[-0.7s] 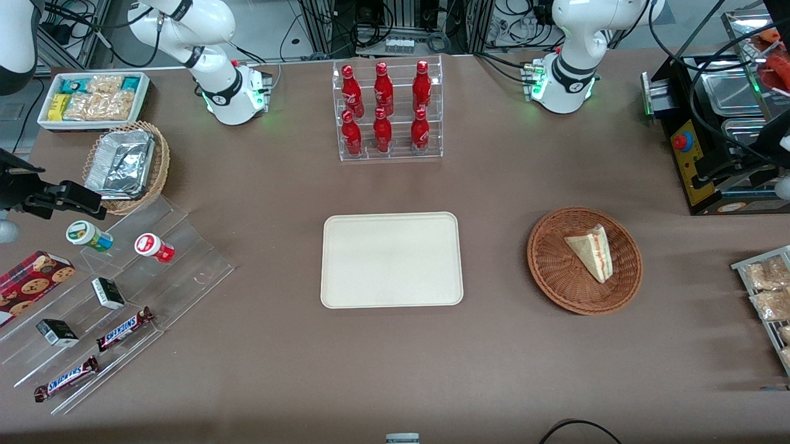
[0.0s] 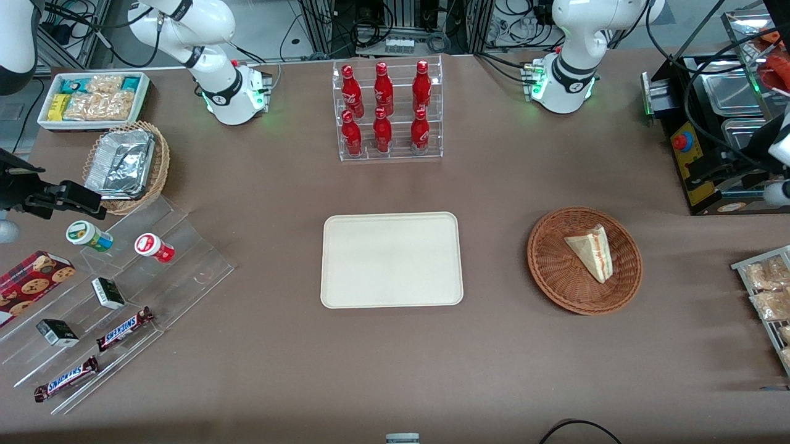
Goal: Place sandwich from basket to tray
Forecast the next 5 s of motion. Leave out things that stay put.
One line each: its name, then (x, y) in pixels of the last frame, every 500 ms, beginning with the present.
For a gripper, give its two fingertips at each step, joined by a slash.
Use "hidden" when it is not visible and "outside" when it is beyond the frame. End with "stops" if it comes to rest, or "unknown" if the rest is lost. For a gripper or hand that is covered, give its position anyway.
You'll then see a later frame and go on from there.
wrapped triangular sandwich: (592, 252) (592, 252) (592, 252) (592, 252) (592, 252) (592, 252) (592, 252) (592, 252) (585, 249) (568, 245) (510, 246)
gripper: (688, 186)/(740, 184) (663, 209)/(708, 202) (635, 224)/(673, 212) (612, 232)/(645, 219) (599, 239)/(630, 224) (589, 249)/(619, 234) (582, 249)/(611, 235) (583, 246)/(598, 239) (586, 240)/(594, 237) (566, 227)/(571, 226) (504, 224)/(510, 224)

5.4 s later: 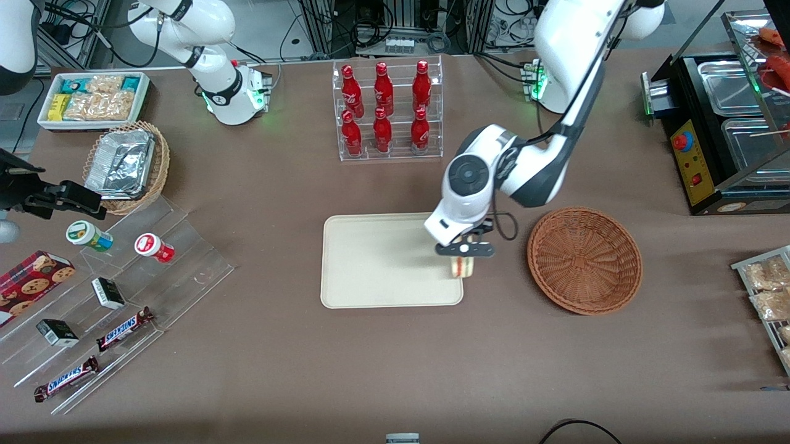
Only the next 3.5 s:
wrapped triangular sandwich: (463, 254) (445, 257) (428, 261) (418, 263) stops
gripper: (459, 236)/(465, 236) (429, 247)/(435, 247) (420, 249)/(426, 249) (415, 251)/(429, 252) (406, 255)/(440, 256) (447, 268)/(485, 266) (534, 262)/(577, 258) (598, 231)/(644, 225)

